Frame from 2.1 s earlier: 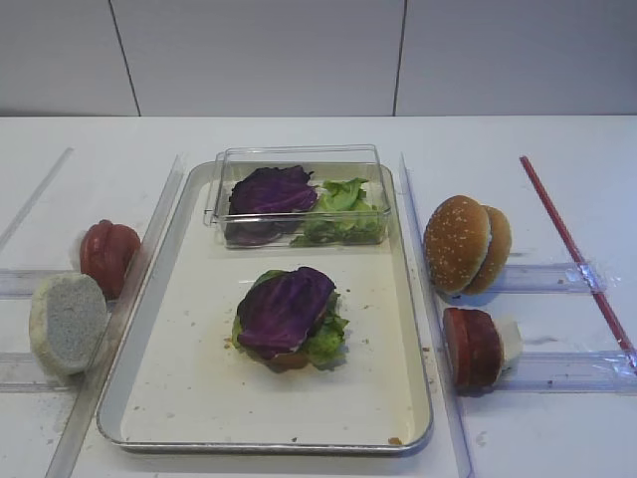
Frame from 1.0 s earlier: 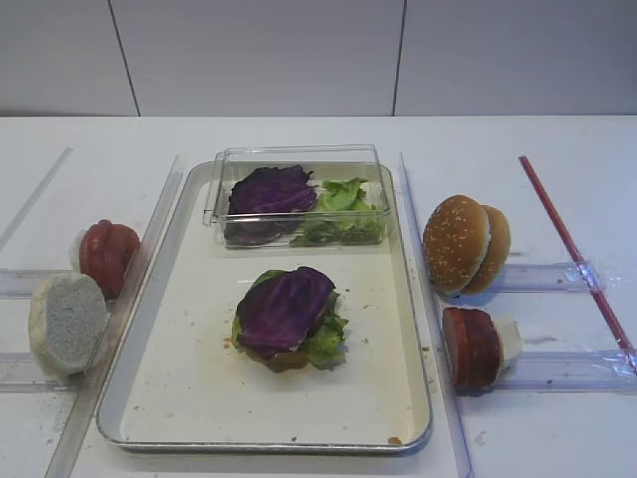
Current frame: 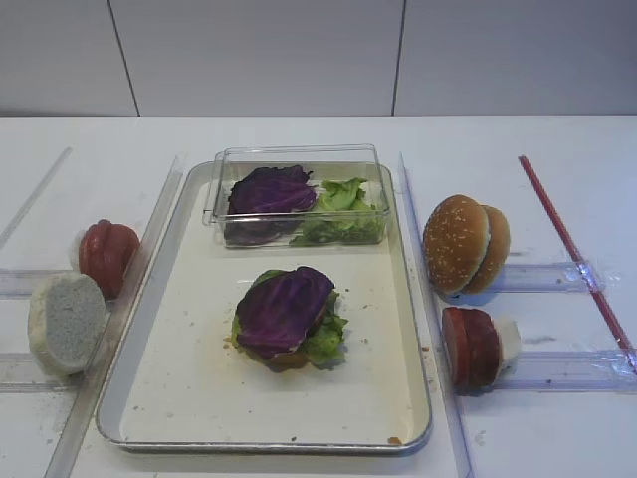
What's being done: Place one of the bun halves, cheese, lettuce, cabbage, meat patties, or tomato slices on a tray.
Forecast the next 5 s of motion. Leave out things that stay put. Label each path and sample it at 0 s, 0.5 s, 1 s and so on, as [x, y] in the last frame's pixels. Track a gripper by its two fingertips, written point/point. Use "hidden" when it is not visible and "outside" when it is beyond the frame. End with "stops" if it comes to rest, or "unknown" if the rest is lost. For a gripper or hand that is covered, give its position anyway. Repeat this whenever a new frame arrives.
robot's right gripper: outside outside [576, 167]/[626, 183] [540, 115]/[586, 133] [505, 111]/[548, 127] [482, 132]/[523, 149] [447, 165]/[486, 179] [444, 192]/[483, 204] [441, 205]/[479, 218] [434, 202]/[472, 217] [427, 215]/[463, 231]

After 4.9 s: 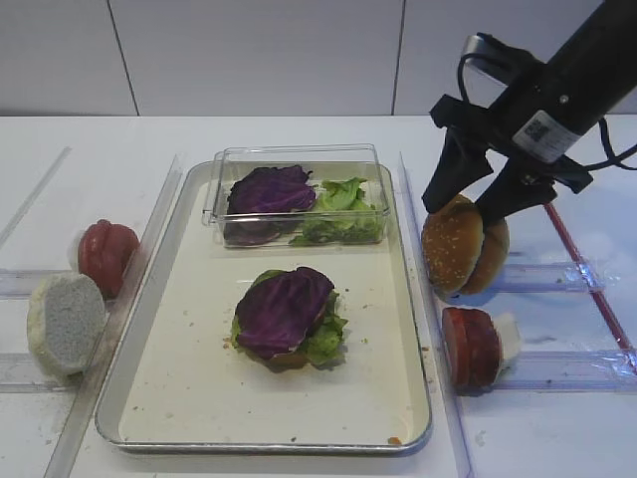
sesame bun top: [453, 244] [452, 245] [450, 243] [450, 242] [450, 242] [450, 242] [449, 239] [447, 235] [446, 230] [445, 216] [446, 218]
robot's right gripper: [430, 209]/[466, 224] [430, 217]/[460, 231] [436, 217]/[454, 225] [439, 217]/[452, 223] [439, 218]/[451, 223] [439, 217]/[451, 223] [440, 218]/[450, 223] [442, 212]/[452, 217] [435, 208]/[444, 212] [435, 196]/[444, 201] [431, 175]/[441, 181]

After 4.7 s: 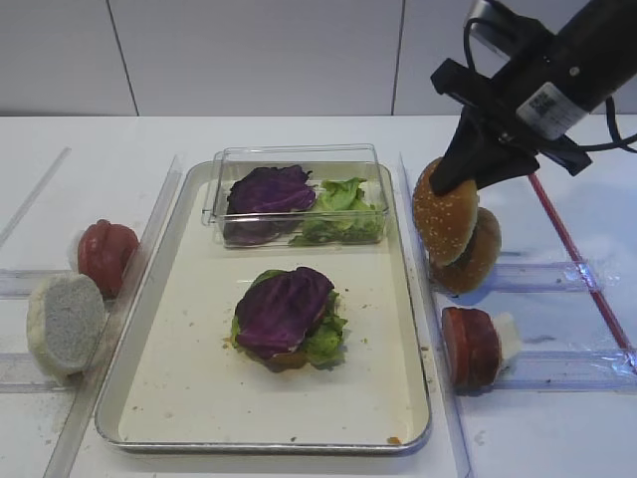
sesame bun top: [445, 210] [447, 224] [450, 237] [453, 250] [423, 289] [397, 264] [381, 258] [371, 252] [368, 246] [339, 254] [310, 236]
robot's right gripper: [435, 187]/[444, 192] [433, 163]/[443, 169] [447, 171]/[457, 177] [443, 219]/[452, 226] [420, 259]/[428, 268] [396, 229]/[402, 240] [381, 230]/[386, 242] [374, 217]/[378, 229] [372, 213]/[376, 225] [345, 217]/[350, 228] [315, 202]/[320, 214]

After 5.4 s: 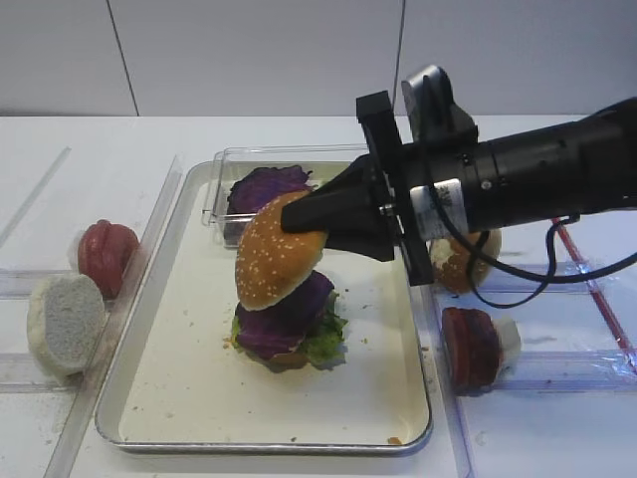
sesame bun top: [281, 250] [282, 265] [285, 277] [289, 284] [291, 288] stops
robot's right gripper: [282, 216]/[288, 228] [285, 232]/[291, 243] [287, 249]/[293, 259] [282, 239]/[303, 274] [279, 232]/[310, 281] [278, 231]/[311, 282] [275, 219]/[311, 277] [281, 228]/[318, 284] [312, 217]/[344, 276] [308, 221]/[340, 282] [307, 220]/[338, 284]

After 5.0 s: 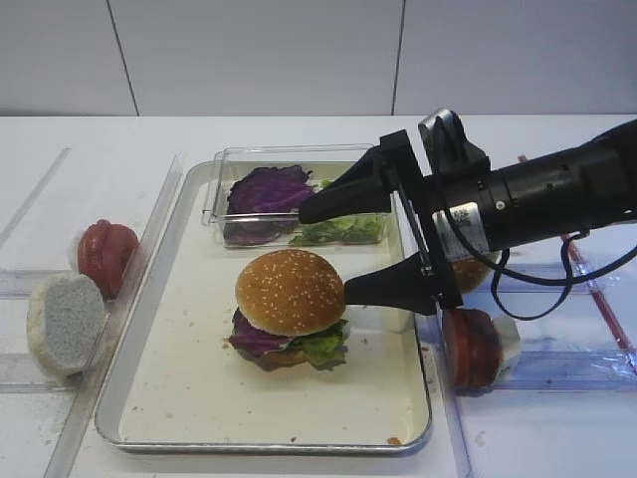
robot's right gripper: [307, 220]/[338, 284] [315, 223]/[347, 287] [317, 191]/[359, 249] [339, 177]/[393, 226] [368, 151]/[430, 190] [417, 168]/[485, 191] [461, 184]/[534, 193] [526, 148]/[604, 140] [592, 142]/outside outside outside

